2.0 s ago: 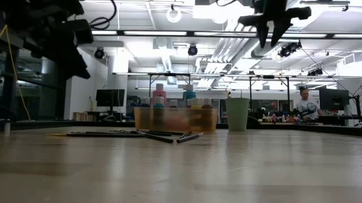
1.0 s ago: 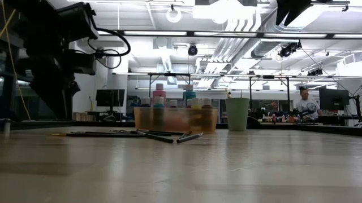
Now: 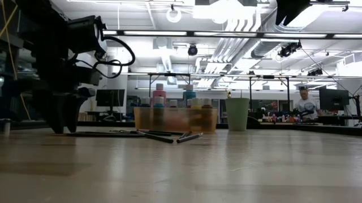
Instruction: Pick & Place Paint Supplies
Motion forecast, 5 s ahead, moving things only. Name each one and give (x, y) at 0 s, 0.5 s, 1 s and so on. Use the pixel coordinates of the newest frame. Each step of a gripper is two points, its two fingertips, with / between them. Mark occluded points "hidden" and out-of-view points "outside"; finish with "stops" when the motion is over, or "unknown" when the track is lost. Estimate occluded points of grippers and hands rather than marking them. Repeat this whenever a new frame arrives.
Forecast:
thin black paintbrush: (103, 133) (103, 133) (103, 133) (105, 131) (109, 126) (130, 101) (157, 72) (161, 68) (161, 68) (164, 64) (167, 59)
robot's left gripper: (75, 131)/(64, 134) (77, 135)/(66, 136) (63, 140)/(54, 140) (60, 140)/(57, 140) (67, 133)/(67, 133) (98, 102)/(98, 102) (129, 73)/(129, 73) (130, 73)/(130, 73) (131, 72)/(131, 72) (134, 68)/(134, 68) (137, 65)/(137, 65)
robot's right gripper: (278, 25)/(285, 25) (278, 26)/(285, 26) (278, 26)/(285, 26) (278, 26)/(285, 26) (278, 26)/(285, 26) (270, 23)/(275, 25) (233, 9)/(232, 13) (192, 38)/(188, 37) (158, 51)/(156, 44) (149, 70)/(147, 60) (153, 72)/(152, 65)

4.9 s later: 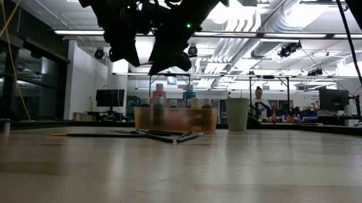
thin black paintbrush: (167, 60) (167, 53) (182, 53) (208, 46) (232, 55) (236, 77) (236, 99) (236, 108) (234, 110) stops
robot's left gripper: (137, 65)/(137, 65) (136, 65)/(136, 65) (138, 64)/(139, 61) (137, 58)/(138, 54) (138, 57)/(139, 54) (143, 54)/(145, 50) (143, 54)/(145, 50) (143, 54)/(145, 50) (143, 54)/(145, 50) (143, 54)/(145, 51) (136, 58)/(138, 55)
robot's right gripper: (152, 73)/(151, 64) (151, 67)/(151, 67) (166, 69)/(166, 69) (193, 60)/(194, 60) (219, 58)/(219, 58) (223, 67)/(223, 67) (220, 79)/(220, 79) (219, 81)/(220, 82) (219, 81)/(220, 82) (216, 59)/(217, 59) (228, 56)/(229, 56)

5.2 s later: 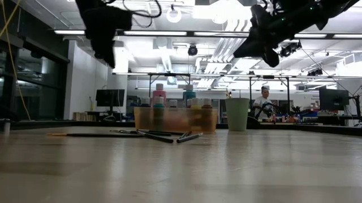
long black paintbrush with gold ferrule: (96, 135) (96, 135) (96, 135) (96, 135) (96, 135) (94, 135) (93, 134) (114, 118) (135, 102) (140, 99) (140, 99)
black paintbrush with silver ferrule: (154, 136) (154, 136) (154, 136) (154, 136) (154, 136) (154, 136) (154, 136) (159, 136) (163, 136) stops
glossy dark grey paintbrush: (190, 138) (190, 138) (190, 138) (190, 138) (190, 138) (190, 138) (190, 138) (195, 138) (201, 139) stops
robot's left gripper: (114, 68)/(114, 65) (82, 91)/(78, 88) (53, 113)/(45, 112) (49, 128)/(41, 129) (50, 133)/(42, 134) (40, 134)/(39, 134) (39, 130)/(39, 130) (80, 100)/(80, 100) (113, 71)/(113, 71) (115, 69)/(115, 69) (116, 69)/(116, 69)
robot's right gripper: (233, 56)/(233, 56) (233, 55)/(233, 55) (233, 55)/(233, 55) (233, 54)/(233, 55) (233, 54)/(233, 54) (233, 54)/(234, 55) (233, 54)/(234, 55) (233, 54)/(234, 55) (227, 30)/(227, 35) (213, 26)/(210, 41) (156, 33)/(157, 48)

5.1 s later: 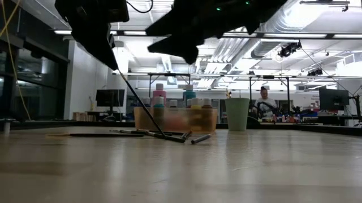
long black paintbrush with gold ferrule: (140, 99) (140, 99) (140, 98) (144, 95) (147, 92) (164, 80) (211, 71) (232, 76) (235, 91) (234, 106) (234, 109)
robot's left gripper: (115, 69)/(115, 69) (117, 68)/(117, 68) (119, 66)/(119, 66) (123, 63)/(123, 63) (123, 63)/(123, 63) (125, 53)/(124, 48) (122, 54)/(121, 51) (124, 54)/(124, 51) (124, 54)/(126, 51) (117, 59)/(120, 56) (94, 75)/(97, 72)
robot's right gripper: (146, 32)/(149, 48) (123, 65)/(132, 77) (122, 69)/(131, 78) (125, 74)/(129, 78) (125, 75)/(126, 75) (152, 64)/(152, 64) (204, 49)/(204, 49) (228, 57)/(228, 57) (229, 72)/(230, 72) (227, 77)/(230, 77) (220, 62)/(227, 65)

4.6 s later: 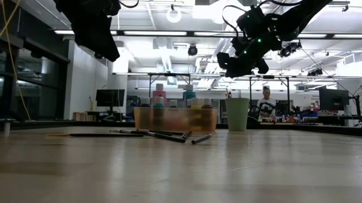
long black paintbrush with gold ferrule: (95, 135) (95, 135) (95, 135) (95, 135) (95, 135) (95, 135) (95, 135) (95, 135) (99, 132) (113, 118) (138, 92)
robot's left gripper: (115, 60)/(118, 57) (87, 81)/(88, 80) (58, 108)/(55, 108) (55, 121)/(47, 121) (43, 134)/(30, 136) (48, 134)/(37, 135) (48, 136)/(39, 137) (44, 138)/(44, 138) (47, 133)/(47, 133) (70, 108)/(70, 108) (99, 82)/(99, 82)
robot's right gripper: (226, 77)/(230, 77) (220, 56)/(227, 59) (220, 32)/(220, 41) (225, 28)/(223, 39) (226, 28)/(223, 39) (227, 31)/(224, 41) (227, 31)/(224, 41) (228, 33)/(226, 44) (228, 33)/(226, 44) (225, 32)/(223, 43) (223, 28)/(222, 38)

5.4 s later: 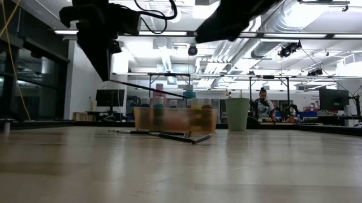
long black paintbrush with gold ferrule: (145, 88) (147, 87) (154, 84) (160, 80) (165, 80) (192, 77) (209, 79) (223, 81) (238, 84) (233, 97) (231, 103)
robot's left gripper: (105, 80)/(105, 80) (108, 80)/(108, 80) (112, 78)/(112, 78) (118, 75)/(118, 75) (122, 74)/(122, 74) (127, 70)/(126, 69) (132, 68)/(132, 66) (134, 67)/(135, 65) (138, 65)/(141, 63) stops
robot's right gripper: (198, 34)/(197, 41) (144, 55)/(148, 55) (132, 80)/(137, 77) (133, 80)/(136, 78) (135, 80)/(135, 79) (164, 82)/(164, 82) (201, 63)/(201, 63) (222, 62)/(222, 62) (223, 70)/(223, 70) (223, 79)/(223, 79) (223, 83)/(224, 84)

